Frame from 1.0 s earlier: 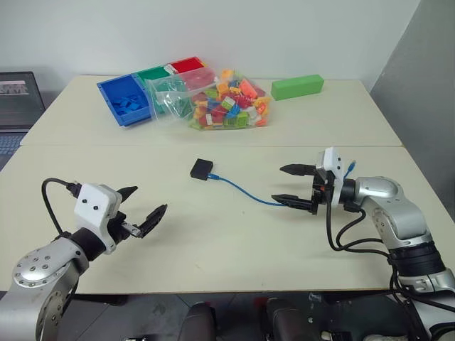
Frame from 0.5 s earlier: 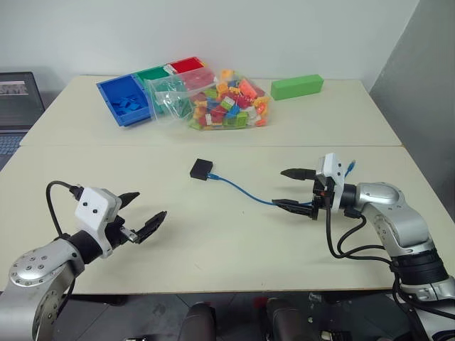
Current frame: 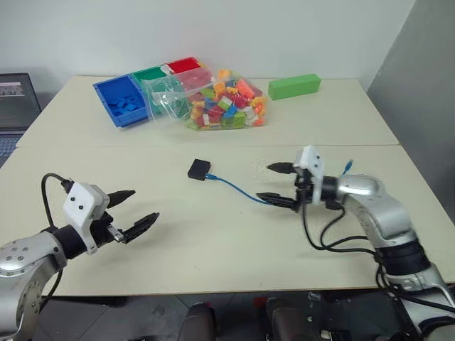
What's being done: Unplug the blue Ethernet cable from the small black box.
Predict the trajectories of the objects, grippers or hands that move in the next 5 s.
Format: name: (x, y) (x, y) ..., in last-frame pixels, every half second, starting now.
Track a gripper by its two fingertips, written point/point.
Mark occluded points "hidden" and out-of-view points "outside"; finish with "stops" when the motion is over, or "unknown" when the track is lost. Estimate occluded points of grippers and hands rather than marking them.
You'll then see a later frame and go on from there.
small black box: (199, 170) (198, 170) (198, 170) (200, 163) (197, 163) (185, 181) (185, 185) (188, 189) stops
left gripper: (136, 191)/(159, 212) (123, 188)/(146, 209) (135, 188)/(156, 210) (145, 181)/(164, 197) (168, 175)/(180, 185) (189, 180)/(193, 188) (190, 184)/(192, 188) (192, 186)/(195, 190) stops
right gripper: (266, 167)/(256, 194) (218, 168)/(206, 193) (214, 173)/(205, 187) (216, 170)/(214, 174) (218, 166)/(217, 172) (210, 180)/(210, 187) (209, 184)/(211, 192) (213, 187)/(213, 202) (216, 184)/(214, 206) (216, 185)/(212, 198) (212, 185)/(208, 198)

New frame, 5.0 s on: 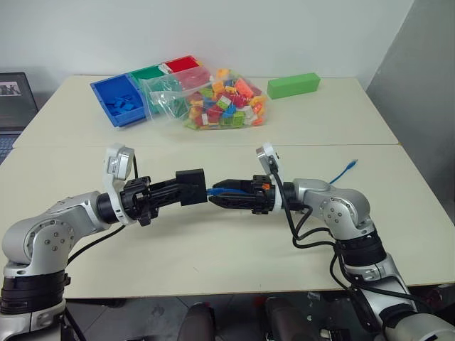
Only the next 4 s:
small black box: (191, 187) (192, 188) (192, 191) (189, 199) (187, 196) (173, 182) (138, 156) (129, 177) (129, 178)
blue Ethernet cable: (283, 190) (283, 190) (285, 192) (291, 192) (299, 180) (295, 178) (277, 181) stops
left gripper: (195, 185)/(197, 188) (196, 185)/(198, 189) (196, 188)/(198, 192) (192, 196)/(195, 200) (191, 193)/(194, 197) (177, 178)/(180, 183) (138, 151)/(146, 158) (125, 170)/(144, 171) (112, 183)/(142, 187)
right gripper: (212, 185)/(208, 198) (210, 186)/(207, 197) (214, 192)/(210, 198) (234, 192)/(231, 197) (285, 161)/(282, 164) (279, 153)/(271, 164) (245, 148)/(234, 174) (227, 166)/(219, 193) (232, 173)/(225, 200)

